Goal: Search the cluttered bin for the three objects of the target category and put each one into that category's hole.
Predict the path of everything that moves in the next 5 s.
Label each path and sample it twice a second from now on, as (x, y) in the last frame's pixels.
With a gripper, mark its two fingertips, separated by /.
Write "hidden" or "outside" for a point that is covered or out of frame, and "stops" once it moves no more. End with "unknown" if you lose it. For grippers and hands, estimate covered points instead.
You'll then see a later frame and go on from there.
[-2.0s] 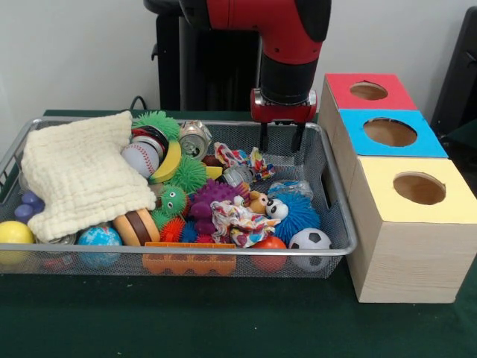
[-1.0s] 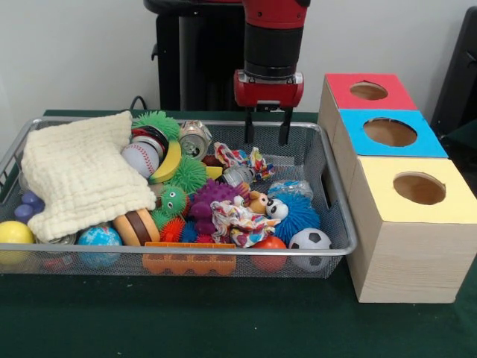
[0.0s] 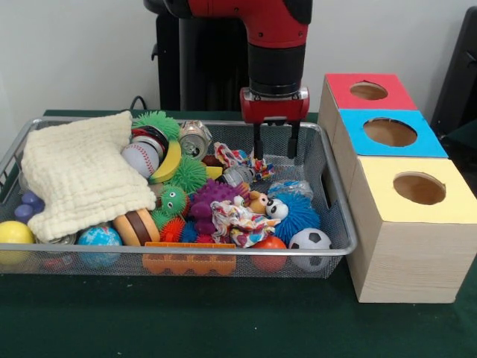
gripper: (285, 156)/(261, 157) (289, 161)/(265, 163) (291, 166)/(267, 168) (303, 184)/(278, 187) (309, 203)/(282, 206) (311, 212)/(283, 216) (305, 205)/(277, 209) (302, 199)/(276, 204) (299, 201)/(274, 205) (291, 196)/(266, 201) (284, 184)/(260, 188)

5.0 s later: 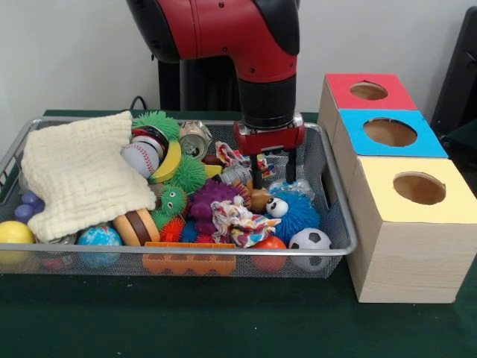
gripper: (284, 184)/(260, 189) (286, 175)/(263, 179) (288, 174)/(265, 179) (291, 185)/(269, 190) (292, 191)/(270, 195) (275, 194)/(275, 194) (275, 194)/(275, 194) (275, 193)/(275, 193) (272, 177)/(272, 177) (264, 154)/(264, 154) (274, 149)/(253, 151)

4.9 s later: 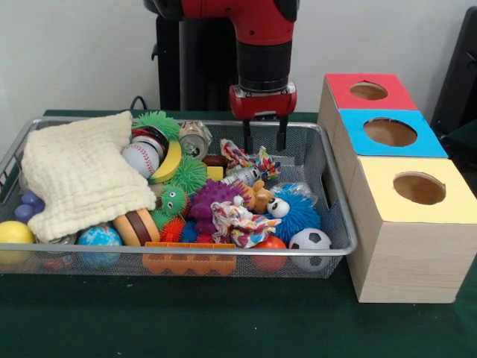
gripper: (272, 149)/(255, 151) (271, 148)/(248, 151) (275, 149)/(252, 152) (301, 153)/(278, 156) (309, 159)/(286, 162) (301, 169)/(279, 171) (297, 178)/(275, 180) stops

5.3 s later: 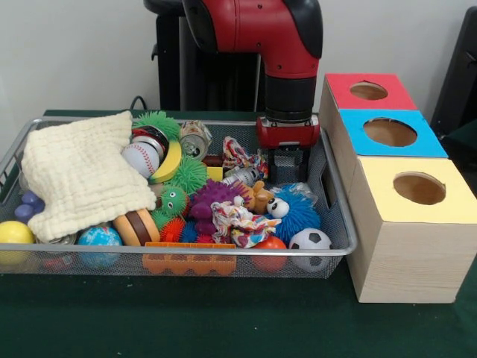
crushed clear plastic bottle: (295, 194) (295, 194) (295, 194) (295, 194) (300, 196) (308, 197) (310, 195) (314, 200) (315, 203) (314, 195) (315, 174)
gripper: (297, 179)/(275, 180) (297, 179)/(275, 180) (297, 179)/(275, 181) (297, 180)/(275, 182) (297, 180)/(276, 183) (305, 197)/(281, 200) (313, 200)/(289, 203) (317, 200)/(298, 202) (312, 201)/(305, 202) (311, 196)/(304, 196) (310, 174)/(303, 174)

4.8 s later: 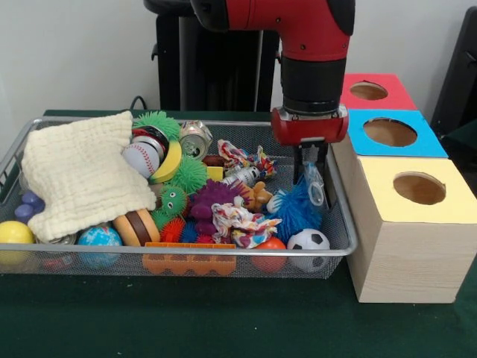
crushed clear plastic bottle: (313, 183) (317, 159) (338, 140) (338, 122) (340, 115) (336, 104) (328, 87) (316, 64) (300, 55) (281, 55) (253, 64)
blue spiky ball with eyes: (295, 213) (299, 210) (303, 193) (301, 177) (302, 163) (304, 156) (301, 140) (296, 116) (290, 111) (278, 110) (243, 124)
gripper: (310, 183)/(303, 184) (316, 156)/(308, 157) (336, 136)/(329, 137) (336, 117)/(329, 118) (339, 110)/(332, 110) (338, 101)/(331, 102) (328, 85)/(320, 85) (315, 57)/(308, 57) (303, 50)/(295, 50) (284, 49)/(276, 49) (258, 59)/(250, 58)

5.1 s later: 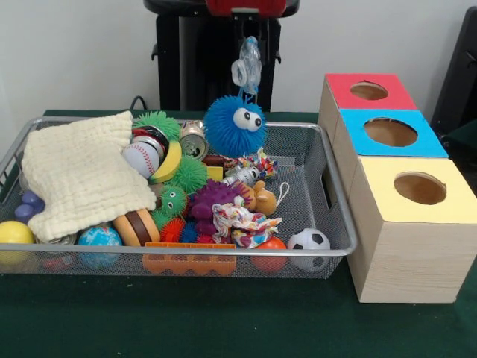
crushed clear plastic bottle: (247, 66) (253, 84) (281, 110) (302, 142) (316, 165) (328, 182) (327, 197) stops
blue spiky ball with eyes: (235, 127) (242, 139) (273, 162) (285, 191) (292, 206) (297, 212) (294, 215) stops
gripper: (253, 61)/(245, 61) (256, 80)/(248, 79) (280, 104)/(272, 104) (301, 139)/(293, 139) (313, 161)/(306, 162) (330, 172)/(317, 173) (331, 173)/(304, 175) (328, 173)/(301, 175) (332, 154)/(304, 156) (350, 124)/(319, 124) (369, 122)/(339, 123)

